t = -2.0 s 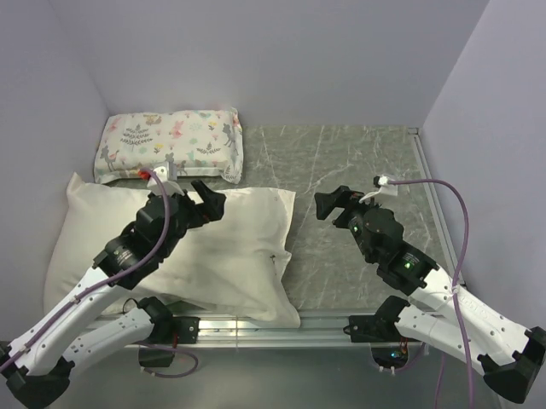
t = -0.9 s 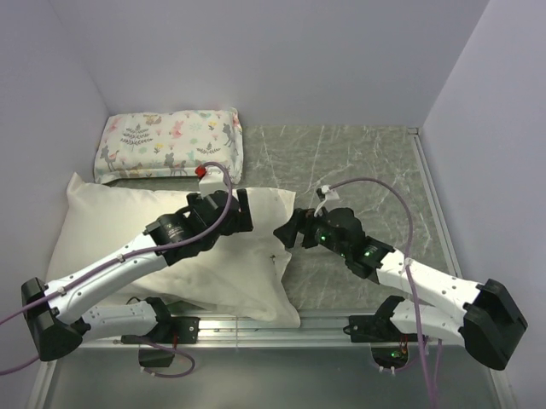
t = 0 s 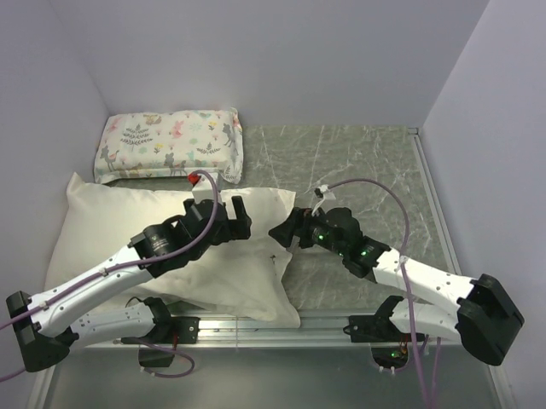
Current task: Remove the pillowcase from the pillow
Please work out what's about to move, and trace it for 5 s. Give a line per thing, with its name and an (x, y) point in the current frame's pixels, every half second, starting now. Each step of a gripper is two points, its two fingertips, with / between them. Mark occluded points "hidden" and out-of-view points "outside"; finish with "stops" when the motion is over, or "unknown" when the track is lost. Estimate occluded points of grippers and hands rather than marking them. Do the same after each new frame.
cream pillowcase: (170, 250) (170, 250) (169, 249) (168, 249) (168, 249) (169, 249) (169, 249) (177, 245) (197, 236) (204, 232) (200, 232)
white pillow: hidden hidden hidden (169, 249) (169, 249) (169, 249) (169, 249) (177, 245) (197, 236) (204, 232) (200, 232)
robot's left gripper: (218, 221)/(250, 220) (213, 223)/(244, 219) (217, 222)/(243, 219) (243, 223)/(269, 232) (241, 231)/(265, 233) (237, 230)/(237, 230) (233, 234)/(233, 234) (239, 237)/(239, 237) (246, 221)/(246, 221) (267, 204)/(267, 204) (259, 212)/(290, 221)
robot's right gripper: (269, 232)/(289, 230) (265, 239)/(283, 238) (267, 227)/(267, 227) (247, 213)/(247, 213) (238, 216)/(238, 216) (243, 213)/(254, 212) (258, 244)/(269, 242) (246, 246)/(258, 246) (274, 215)/(274, 215) (294, 216)/(295, 216) (286, 216)/(286, 216)

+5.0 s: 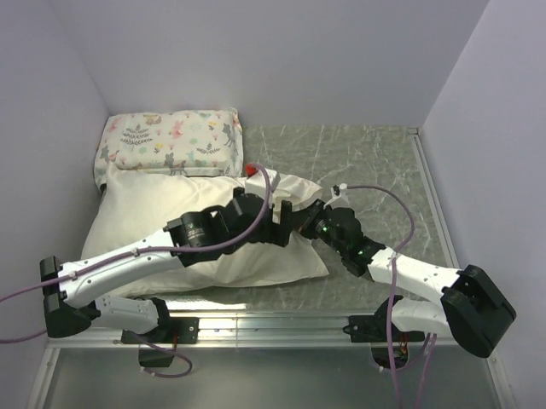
cream pillowcase: (200, 232) (200, 232) (195, 233) (199, 232) (213, 225) (216, 223) (215, 226) (215, 230) stops
white pillow: (200, 232) (200, 232) (196, 233) (201, 232) (217, 225) (222, 223) (220, 226) (220, 230) stops
robot's left gripper: (261, 216)/(291, 226) (270, 244)/(270, 244) (264, 259)/(264, 259) (261, 260)/(261, 260) (253, 264)/(253, 264) (261, 264)/(261, 264) (270, 260)/(286, 265) (282, 216)/(311, 225) (286, 170)/(316, 180) (297, 156)/(321, 168) (311, 164)/(311, 164)
robot's right gripper: (285, 215)/(286, 216) (285, 217)/(286, 217) (281, 220)/(283, 221) (284, 220)/(285, 221) (310, 198)/(311, 199) (307, 197)/(308, 198) (306, 201)/(308, 201) (309, 205)/(311, 205) (307, 204)/(308, 204) stops

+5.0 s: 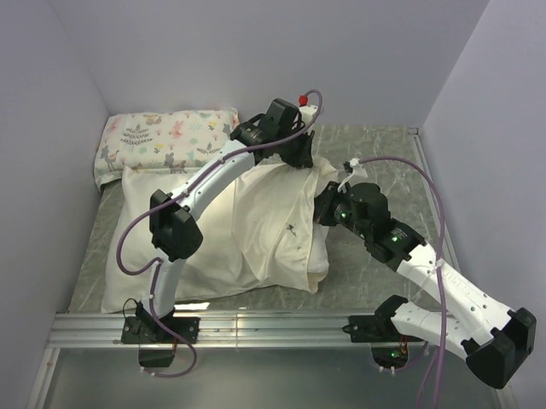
cream pillowcase: (217, 231) (228, 232) (229, 232) (237, 225) (244, 216) (260, 207) (281, 196) (333, 175) (325, 155) (308, 149) (305, 150)
white pillow: (221, 231) (232, 231) (233, 230) (241, 223) (249, 214) (267, 203) (290, 191) (336, 171) (321, 162) (310, 159) (306, 160)
robot's left gripper: (311, 164)/(311, 164) (298, 157)/(298, 157) (260, 152)/(260, 152) (238, 159)/(262, 165) (227, 130)/(263, 137) (271, 187)/(274, 188) (264, 192)/(264, 192) (307, 190)/(312, 191) (280, 196)/(299, 196) (215, 184)/(241, 180) (255, 160)/(282, 159)
robot's right gripper: (303, 205)/(304, 205) (316, 201)/(317, 202) (321, 203)/(323, 203) (316, 183)/(318, 183) (315, 167)/(317, 167) (324, 157)/(326, 157) (355, 133)/(358, 133) (366, 109)/(368, 109) (289, 114)/(291, 114) (273, 113)/(274, 113) (265, 117)/(267, 117)

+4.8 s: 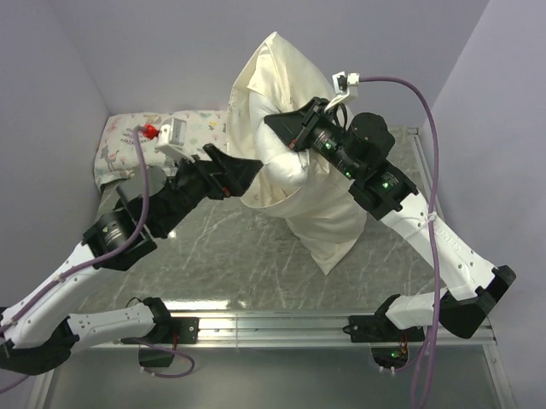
cream pillowcase: (305, 151) (305, 150) (305, 150) (302, 151) (306, 148) (310, 147) (308, 172) (305, 187) (307, 195) (317, 204) (316, 201)
white pillow: (306, 160) (306, 159) (305, 159) (303, 160) (307, 157) (307, 155) (304, 176) (299, 190) (300, 197) (308, 204) (308, 202)
robot's left gripper: (235, 163)/(261, 162) (260, 155)/(286, 155) (264, 153)/(288, 154) (253, 157)/(272, 161) (273, 150)/(296, 153) (288, 161)/(288, 161) (276, 206)/(277, 206) (261, 222)/(261, 222) (252, 239)/(252, 239) (247, 244)/(247, 244) (251, 239)/(251, 239)
robot's right gripper: (267, 117)/(268, 117) (265, 115)/(267, 115) (263, 115)/(265, 115) (261, 118)/(263, 118) (265, 118)/(267, 118) (262, 125)/(275, 124) (254, 127)/(282, 116) (222, 157)/(243, 142) (250, 140)/(253, 140) (279, 149)/(281, 149) (277, 153)/(304, 151)

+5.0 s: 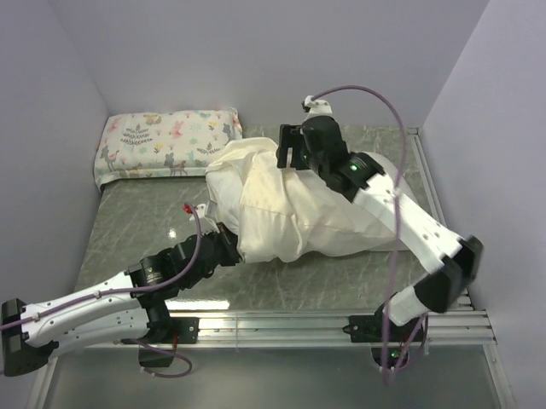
cream pillowcase: (316, 201) (321, 196) (322, 187) (321, 178) (321, 174) (322, 176) (323, 179) (323, 183) (313, 195) (311, 202) (326, 206)
white pillow: (307, 202) (312, 197) (312, 188) (305, 179) (304, 175) (304, 179) (304, 184) (302, 187) (296, 200) (295, 208) (306, 211)
robot's left gripper: (251, 240)/(251, 240) (259, 221)/(259, 221) (255, 213)/(255, 213) (235, 193)/(235, 193) (228, 178)/(228, 177) (257, 212)/(257, 212) (262, 213)/(262, 213) (256, 219)/(256, 219) (250, 252)/(250, 252) (246, 254)/(246, 254) (246, 258)/(246, 258)
robot's right gripper: (277, 153)/(303, 152) (272, 207)/(298, 202) (302, 204)/(304, 204) (317, 202)/(318, 203) (310, 204)/(315, 205) (314, 203)/(336, 204) (286, 234)/(310, 230) (319, 235)/(320, 235) (277, 188)/(300, 180) (210, 172)/(229, 155) (247, 166)/(247, 166)

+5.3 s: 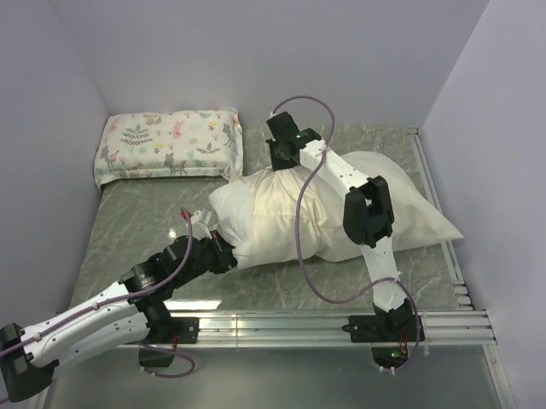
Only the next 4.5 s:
cream pillowcase: (340, 210) (354, 230) (364, 228) (364, 229) (364, 229) (356, 230) (306, 238) (302, 237) (311, 231) (326, 209)
white pillow: (317, 214) (330, 228) (337, 228) (336, 229) (336, 228) (326, 226) (278, 231) (275, 232) (279, 226) (284, 203)
robot's left gripper: (247, 254)/(247, 254) (243, 254)/(251, 253) (220, 217)/(244, 207) (232, 237)/(250, 226) (248, 238)/(260, 225) (242, 202)/(242, 202) (197, 201)/(197, 201) (194, 202)/(194, 201) (195, 203)/(195, 203) (187, 189)/(187, 189)
robot's right gripper: (279, 169)/(279, 169) (293, 181)/(293, 181) (289, 185)/(289, 185) (288, 185)/(288, 185) (288, 186)/(288, 186) (291, 181)/(291, 181) (281, 181)/(294, 181) (263, 199)/(285, 194) (257, 241)/(260, 239) (313, 211)/(313, 211)

